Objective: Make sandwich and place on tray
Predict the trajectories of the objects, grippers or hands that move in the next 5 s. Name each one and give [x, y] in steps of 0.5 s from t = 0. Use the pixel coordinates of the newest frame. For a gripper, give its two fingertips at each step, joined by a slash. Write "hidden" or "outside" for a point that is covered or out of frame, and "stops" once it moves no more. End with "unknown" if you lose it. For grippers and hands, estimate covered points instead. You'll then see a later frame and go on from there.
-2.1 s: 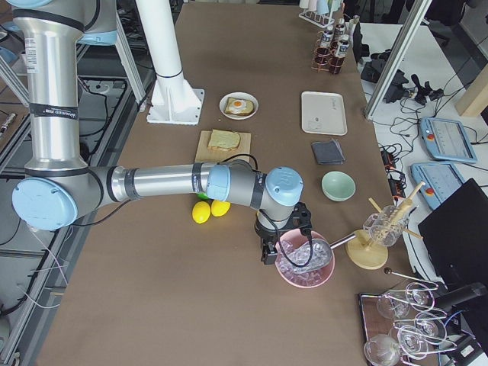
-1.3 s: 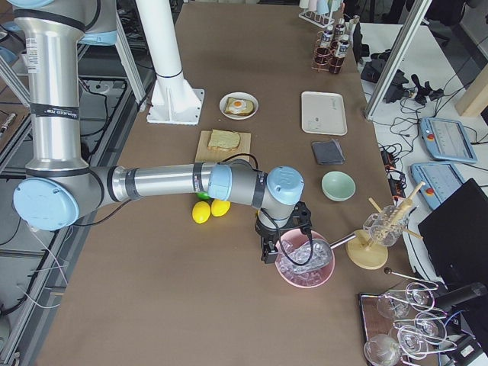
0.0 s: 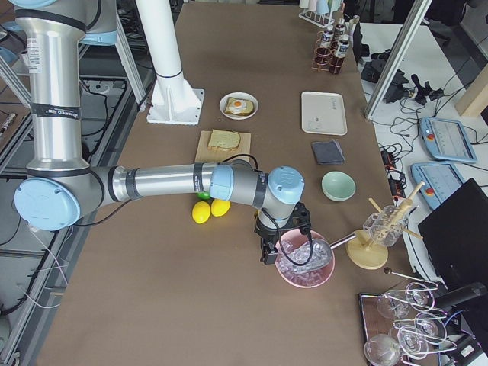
robot's right gripper: [257, 233]/[263, 260] [257, 233]/[263, 259] [257, 231]/[264, 258] [257, 225]/[265, 251] [259, 213]/[267, 238] [262, 187]/[265, 210] [259, 164]/[259, 185] [244, 142]/[241, 160] [231, 135]/[229, 152] [225, 137]/[223, 152] [223, 140]/[221, 153]

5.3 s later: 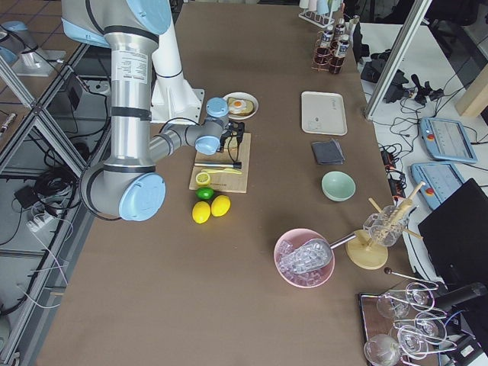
plain bread slice: [224, 140] hidden hidden hidden hidden [239, 101] stops
robot's left gripper: outside outside outside outside outside outside outside outside/[263, 0] [263, 10]/[262, 14] [259, 31]/[257, 36] [249, 58]/[247, 64]
robot's right gripper: [222, 144]/[221, 151] [222, 142]/[222, 144] [227, 123]/[226, 124] [233, 107]/[233, 109] [237, 104]/[237, 105] [236, 107]/[236, 108] [236, 105]/[236, 109] [239, 96]/[237, 111] [249, 102]/[246, 119] [258, 120]/[255, 138] [255, 160]/[256, 181]

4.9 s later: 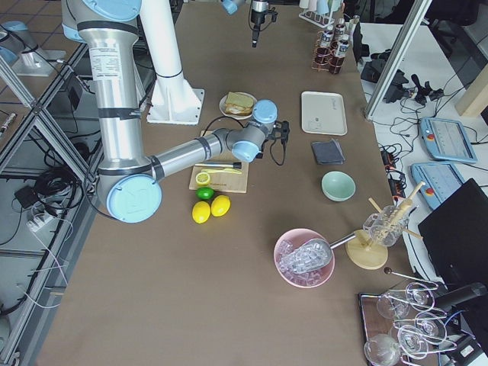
plain bread slice: [239, 101] [239, 101] [239, 101] [239, 101] [239, 101] [246, 99] [254, 97] [261, 95] [286, 97] [313, 101] [322, 103]
round white plate: [239, 106] [239, 106] [239, 106] [239, 106] [239, 106] [245, 104] [253, 102] [261, 100] [285, 103] [312, 106] [320, 108]
toast with fried egg: [239, 106] [239, 106] [239, 106] [239, 106] [239, 106] [245, 104] [253, 102] [261, 100] [286, 103] [313, 107] [321, 109]
robot's left gripper: [251, 52]/[249, 58] [244, 76]/[242, 82] [241, 86]/[239, 91] [238, 92]/[237, 94] [237, 94]/[236, 96] [237, 95]/[236, 95] [241, 93]/[241, 93] [264, 88]/[264, 88] [293, 88]/[294, 89] [307, 96]/[307, 96] [312, 99]/[312, 99]
robot's right gripper: [257, 150]/[257, 170] [245, 192]/[248, 214] [240, 216]/[243, 240] [238, 220]/[242, 245] [238, 221]/[242, 246] [237, 221]/[241, 246] [237, 222]/[241, 247] [236, 226]/[239, 251] stops

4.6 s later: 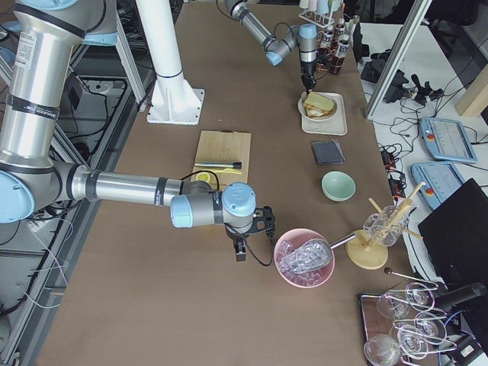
plain bread slice: [319, 101] [323, 103] [325, 105] stops
robot's left gripper: [308, 97]/[309, 97] [312, 99]/[312, 99] [313, 99]/[313, 100] [313, 88]/[319, 92] [301, 57]/[306, 63] [288, 24]/[287, 30] outside/[274, 6] outside outside stops
robot's right gripper: [236, 229]/[239, 255] [236, 229]/[239, 255] [237, 229]/[239, 255] [237, 229]/[240, 255] [237, 229]/[239, 255] [238, 229]/[241, 255] [241, 229]/[245, 254] [241, 233]/[244, 258] [240, 238]/[243, 264] [243, 238]/[246, 264] [248, 236]/[252, 263]

